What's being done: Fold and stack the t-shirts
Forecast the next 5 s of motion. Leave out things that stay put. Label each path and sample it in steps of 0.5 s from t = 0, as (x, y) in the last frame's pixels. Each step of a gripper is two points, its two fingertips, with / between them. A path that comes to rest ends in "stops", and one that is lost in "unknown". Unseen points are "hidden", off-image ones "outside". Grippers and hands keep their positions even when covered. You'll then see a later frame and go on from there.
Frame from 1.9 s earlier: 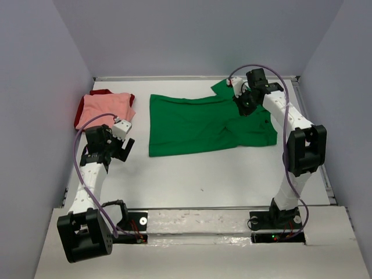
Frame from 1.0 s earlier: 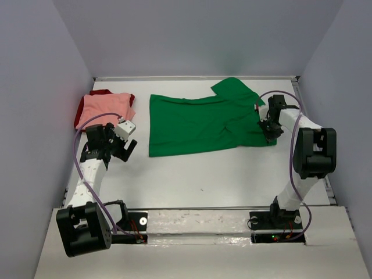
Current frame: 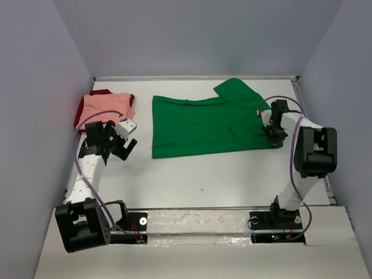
green t-shirt: (216, 123) (216, 123) (217, 123) (218, 124) (218, 124) (216, 127) (215, 130) (213, 133) stops
robot's left gripper: (116, 137)/(131, 149) (139, 138)/(148, 154) (155, 141)/(158, 149) (161, 151)/(161, 151) (160, 152)/(160, 152) (153, 158)/(153, 158) (147, 171)/(147, 171) (151, 159)/(151, 159) (156, 148)/(156, 148) (150, 107)/(158, 115) (147, 95)/(160, 100)
robot's right gripper: (275, 146)/(275, 146) (275, 148)/(275, 148) (275, 149)/(275, 149) (275, 149)/(275, 149) (275, 150)/(275, 150) (276, 153)/(276, 153) (278, 163)/(278, 163) (280, 151)/(280, 151) (275, 144)/(275, 144) (270, 107)/(273, 106) (262, 89)/(269, 88)

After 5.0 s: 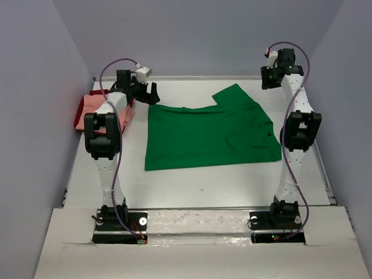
robot's left gripper: (148, 95)/(160, 100) (150, 98)/(163, 101) (150, 105)/(162, 109) (150, 104)/(163, 108) (149, 105)/(162, 109) (150, 106)/(163, 110) (150, 106)/(163, 110) (148, 104)/(161, 107) (151, 105)/(161, 107) (147, 105)/(156, 108) (153, 106)/(154, 107)
robot's right gripper: (262, 87)/(269, 86) (254, 100)/(259, 99) (252, 98)/(258, 97) (245, 99)/(250, 98) (245, 98)/(247, 97) (247, 97)/(247, 97) (247, 96)/(247, 96) (248, 96)/(248, 96) (249, 95)/(249, 95) (250, 95)/(250, 95) (252, 94)/(252, 94)

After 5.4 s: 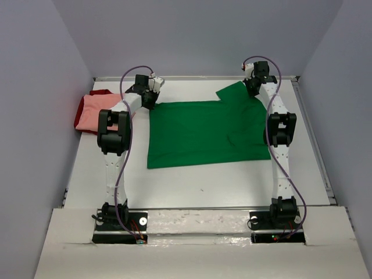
green t-shirt: (214, 129) (214, 129) (214, 129) (214, 129) (214, 130) (214, 131) (214, 133) (214, 135) (214, 136) stops
robot's left gripper: (154, 107)/(154, 107) (153, 105)/(153, 105) (153, 104)/(153, 104) (153, 103)/(153, 103) (152, 103)/(152, 103) (152, 105)/(152, 105) (152, 109)/(152, 109) (152, 110)/(152, 110) (152, 116)/(152, 116) (152, 117)/(152, 117) (154, 122)/(154, 122)
robot's right gripper: (252, 94)/(252, 94) (253, 95)/(253, 95) (254, 96)/(254, 96) (256, 93)/(256, 93) (259, 91)/(259, 91) (261, 92)/(261, 92) (262, 98)/(262, 98) (264, 100)/(264, 100) (264, 107)/(264, 107) (265, 110)/(265, 110) (264, 115)/(264, 115)

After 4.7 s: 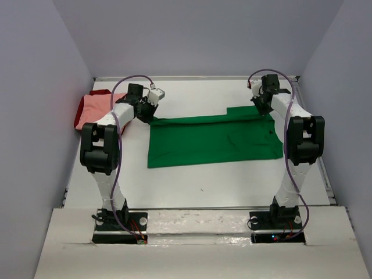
robot's left gripper: (153, 120)/(153, 120) (154, 124)/(154, 124) (154, 124)/(154, 124) (154, 126)/(154, 126) (153, 128)/(153, 128) (153, 128)/(153, 128) (152, 127)/(152, 127) (152, 125)/(152, 125) (151, 119)/(151, 119) (150, 122)/(150, 122) (150, 123)/(150, 123)
robot's right gripper: (264, 113)/(264, 113) (264, 115)/(264, 115) (264, 119)/(264, 119) (264, 121)/(264, 121) (263, 125)/(263, 125) (263, 125)/(263, 125) (264, 124)/(264, 124) stops

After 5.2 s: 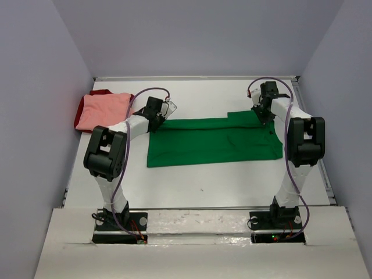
robot's left gripper: (151, 125)/(151, 125) (150, 127)/(152, 129) (140, 115)/(152, 128) (126, 98)/(143, 108) (127, 113)/(143, 122) (124, 113)/(141, 121) (124, 113)/(140, 122) (124, 113)/(141, 121) stops
robot's right gripper: (266, 123)/(266, 123) (266, 124)/(266, 124) (265, 128)/(271, 124) (260, 97)/(263, 95) (247, 106)/(249, 105) (242, 113)/(246, 111) (243, 112)/(243, 112) (246, 114)/(246, 114) (250, 118)/(250, 118) (249, 129)/(249, 129) (249, 139)/(249, 139)

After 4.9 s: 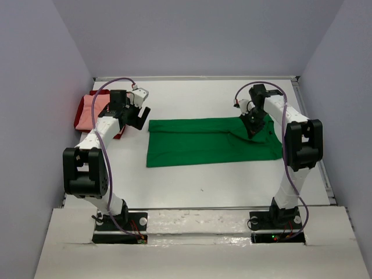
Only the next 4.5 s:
robot's left gripper: (127, 114)/(143, 123) (127, 114)/(143, 123) (128, 115)/(143, 124) (126, 121)/(142, 130) (121, 120)/(137, 130) stops
robot's right gripper: (249, 138)/(249, 138) (248, 143)/(249, 142) (246, 136)/(246, 136) (245, 136)/(245, 136) (245, 137)/(245, 137) (247, 133)/(247, 133) (248, 131)/(248, 131) (247, 133)/(247, 133) (244, 134)/(244, 134) (241, 139)/(241, 139)

